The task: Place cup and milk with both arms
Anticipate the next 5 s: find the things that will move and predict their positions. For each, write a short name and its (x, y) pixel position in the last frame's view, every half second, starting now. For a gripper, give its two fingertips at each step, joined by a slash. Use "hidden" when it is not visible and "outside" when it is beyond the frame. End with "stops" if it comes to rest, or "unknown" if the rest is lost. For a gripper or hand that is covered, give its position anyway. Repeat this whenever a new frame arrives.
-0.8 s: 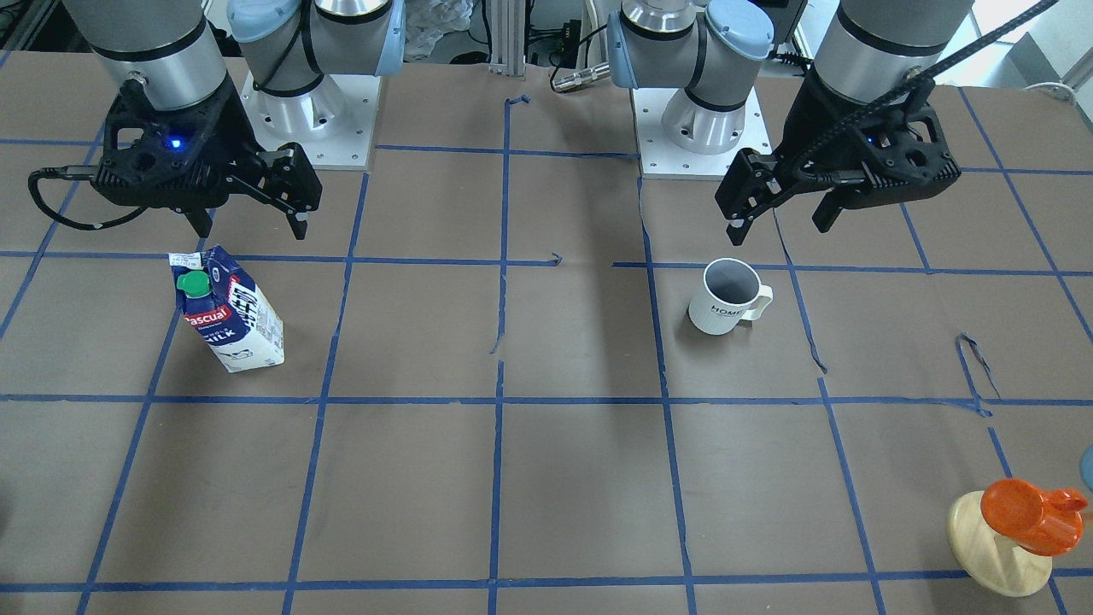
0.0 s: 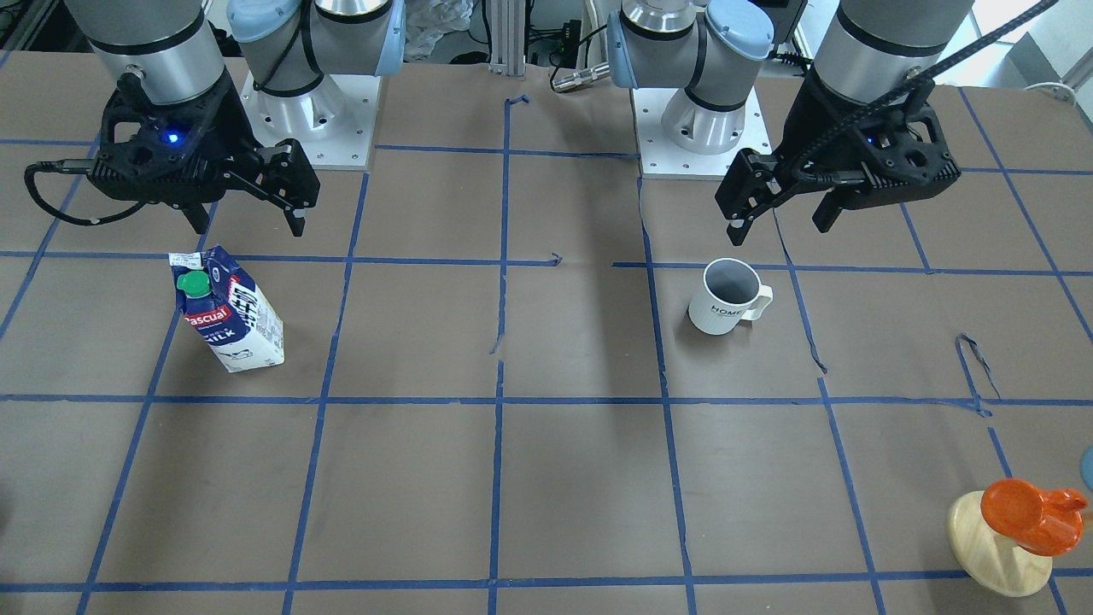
white mug: (728, 297) (728, 297) (728, 297) (728, 297) (728, 297) (728, 297) (728, 297) (720, 298) (687, 299) (654, 301) (617, 301)
robot's left gripper: (814, 228)/(736, 241) (813, 228)/(736, 241) (812, 227)/(734, 240) (804, 231)/(727, 243) (780, 236)/(706, 241) (743, 249)/(680, 252) (729, 278)/(673, 282) (707, 290)/(688, 291) (711, 296)/(708, 297) (697, 307)/(694, 308) (601, 299)/(599, 301)
robot's right gripper: (296, 230)/(209, 227) (293, 230)/(205, 227) (288, 230)/(200, 226) (286, 230)/(198, 226) (268, 237)/(179, 230) (209, 251)/(123, 246) (189, 256)/(107, 265) (229, 267)/(154, 275) (239, 278)/(167, 285) (232, 285)/(176, 290) (210, 292)/(181, 295)

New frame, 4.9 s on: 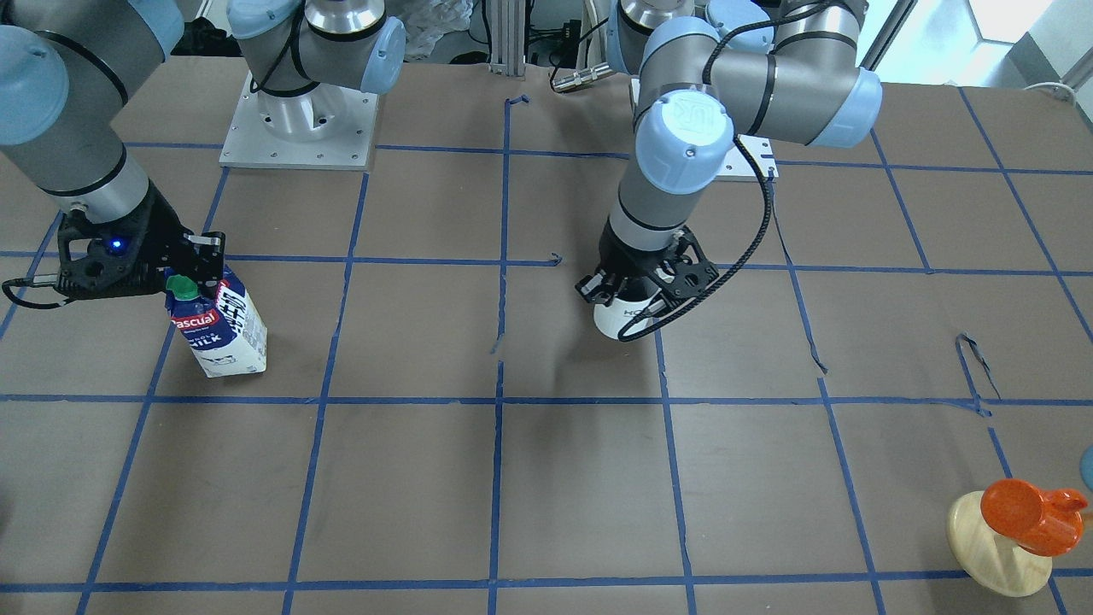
blue and white milk carton: (217, 318) (206, 327) (196, 336) (251, 329) (306, 322) (350, 309) (394, 296) (438, 283) stops
white mug: (625, 302) (565, 289) (505, 275) stops
robot's left gripper: (616, 301)/(614, 303) (535, 293)/(533, 294) (488, 281)/(486, 283) (489, 282)/(479, 294) (516, 272)/(477, 314) (596, 261)/(541, 298) (740, 233)/(670, 251) (803, 207)/(724, 213) stops
robot's right gripper: (213, 292)/(184, 294) (190, 293)/(159, 296) (187, 304)/(155, 307) (234, 305)/(203, 306) (306, 290)/(276, 290) (382, 272)/(354, 270) (424, 264)/(398, 261) (446, 259)/(421, 257) (455, 255)/(419, 253) (460, 256)/(389, 252) (358, 270)/(275, 262)

